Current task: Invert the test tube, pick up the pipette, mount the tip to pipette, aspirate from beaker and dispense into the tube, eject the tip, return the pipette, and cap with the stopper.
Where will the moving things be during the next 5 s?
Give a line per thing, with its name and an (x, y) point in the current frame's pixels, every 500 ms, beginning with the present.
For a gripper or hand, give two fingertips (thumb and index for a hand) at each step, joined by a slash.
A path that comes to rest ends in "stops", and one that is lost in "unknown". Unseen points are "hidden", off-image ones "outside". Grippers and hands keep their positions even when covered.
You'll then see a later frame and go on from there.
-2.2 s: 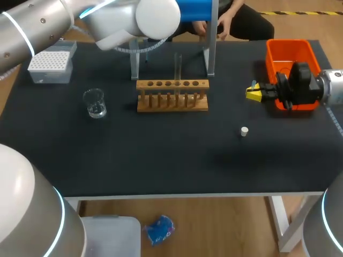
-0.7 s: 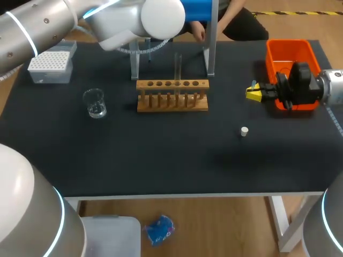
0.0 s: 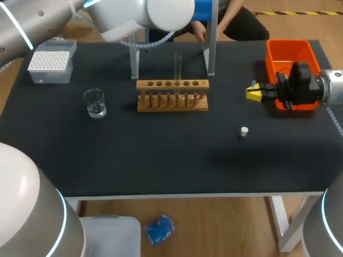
white and blue pipette: (147, 11) hidden hidden hidden (123, 19) (133, 32) (146, 37) (157, 35) (185, 37) (188, 36) (215, 43)
human hand on the left: (206, 34)/(204, 41) (206, 34)/(204, 41) (206, 33)/(204, 40) (206, 33)/(204, 40) (206, 33)/(204, 40) (195, 31)/(193, 38) (199, 32)/(196, 39) (210, 30)/(208, 36) (200, 31)/(197, 38) (199, 31)/(196, 39) outside
human hand on the right: (213, 32)/(215, 40) (213, 32)/(215, 40) (213, 32)/(215, 40) (213, 32)/(215, 40) (213, 32)/(215, 40) (194, 36)/(197, 41) (198, 37)/(202, 41) (215, 35)/(218, 41) (196, 36)/(200, 41) (195, 37)/(199, 41) (213, 28)/(214, 36)
robot's left gripper: outside (133, 1)/(141, 2) (137, 0)/(144, 2) (128, 7)/(136, 10) (122, 8)/(129, 11) (132, 20)/(138, 24) (146, 24)/(152, 28) (158, 23)/(164, 28) (187, 24)/(192, 30) (191, 22)/(196, 28) (221, 30)/(226, 37)

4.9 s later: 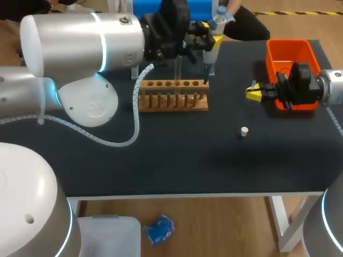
blue pipette tip: (252, 88) (252, 88) (244, 88) (228, 90) (216, 91) (211, 90) (209, 88) stops
robot's left gripper: (218, 29)/(223, 36) (224, 28)/(229, 35) stops
robot's right gripper: (245, 94)/(244, 93) (245, 94)/(244, 93) (237, 95)/(237, 93) (221, 101)/(221, 99) (210, 96)/(209, 95) (205, 96)/(205, 94) (203, 94)/(202, 92) (202, 92)/(201, 90) (203, 94)/(203, 93) stops

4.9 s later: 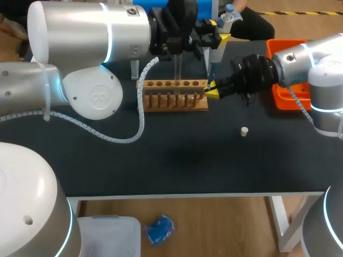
robot's right gripper: (203, 95)/(202, 93) (203, 94)/(203, 92) (203, 95)/(203, 94) (203, 94)/(203, 93) (204, 93)/(204, 91) (204, 91)/(204, 90) (204, 90)/(204, 89) (204, 88)/(204, 87) (202, 89)/(202, 87) (204, 90)/(204, 83) (207, 100)/(208, 77)

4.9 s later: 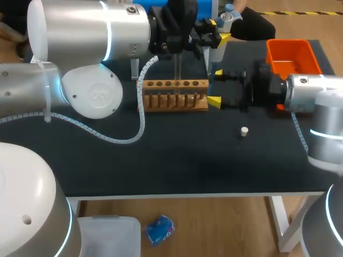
white and blue pipette: (221, 41) (221, 41) (220, 41) (194, 41) (168, 41) (152, 41) (137, 38) (100, 29) (88, 28) (83, 26) (81, 26)
blue pipette tip: (210, 87) (210, 88) (209, 88) (186, 88) (163, 88) (149, 90) (137, 89) (105, 81) (99, 80) (95, 79) (94, 78)
robot's left gripper: (224, 28)/(229, 35) (225, 28)/(229, 35) (226, 29)/(230, 36) (199, 30)/(203, 37) (162, 27)/(167, 33) (155, 28)/(159, 34) (139, 26)/(142, 32) (102, 17)/(104, 23) (90, 16)/(91, 22) (85, 15)/(86, 21) (84, 15)/(85, 21)
robot's right gripper: (205, 97)/(207, 78) (221, 110)/(219, 86) (223, 111)/(222, 88) stops

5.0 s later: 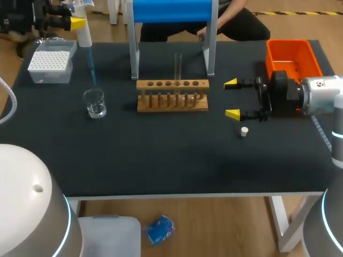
white and blue pipette: (81, 26) (81, 26) (81, 26) (81, 26) (81, 26) (81, 26) (81, 26) (81, 26) (82, 26) (81, 30) (79, 37)
human hand on the right: (197, 34)/(200, 40) (197, 35)/(200, 40) (197, 35)/(200, 40) (197, 35)/(200, 40) (198, 35)/(201, 40) (198, 35)/(201, 40) (198, 35)/(201, 40) (198, 35)/(201, 40) (207, 17)/(209, 22) outside outside
robot's left gripper: (84, 15)/(85, 21) (84, 15)/(85, 21) (84, 15)/(85, 21) (84, 15)/(85, 21) (84, 15)/(85, 21) (84, 15)/(85, 21) (84, 15)/(85, 21) (84, 15)/(85, 21) (84, 15)/(85, 21) (82, 17)/(84, 23) (80, 27)/(81, 33)
robot's right gripper: (224, 112)/(222, 88) (214, 114)/(213, 89) (184, 115)/(184, 91) (165, 117)/(166, 93) (164, 118)/(165, 94) (146, 122)/(148, 99) (123, 120)/(127, 98) (117, 122)/(122, 99) stops

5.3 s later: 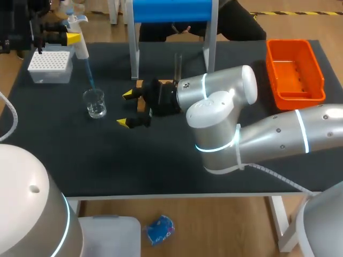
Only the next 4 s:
white and blue pipette: (78, 41) (79, 47) (81, 53) (82, 57) (83, 60) (84, 63) stops
blue pipette tip: (93, 87) (94, 92) (95, 96) (95, 99) (95, 102) (96, 104) stops
human hand on the left: (190, 27)/(183, 33) (188, 25)/(187, 33) (186, 24)/(191, 33) (185, 24)/(193, 34) (184, 25)/(192, 35) (185, 26)/(182, 34) (187, 27)/(182, 35) (190, 28)/(185, 36) (191, 25)/(186, 36)
human hand on the right: outside outside (246, 26)/(250, 31) (244, 27)/(248, 32) (240, 28)/(245, 36) (240, 28)/(243, 36) stops
robot's left gripper: (79, 30)/(80, 35) (82, 37)/(83, 42) (82, 43)/(84, 48) (81, 47)/(83, 52) (83, 49)/(85, 54) (85, 52)/(87, 57) stops

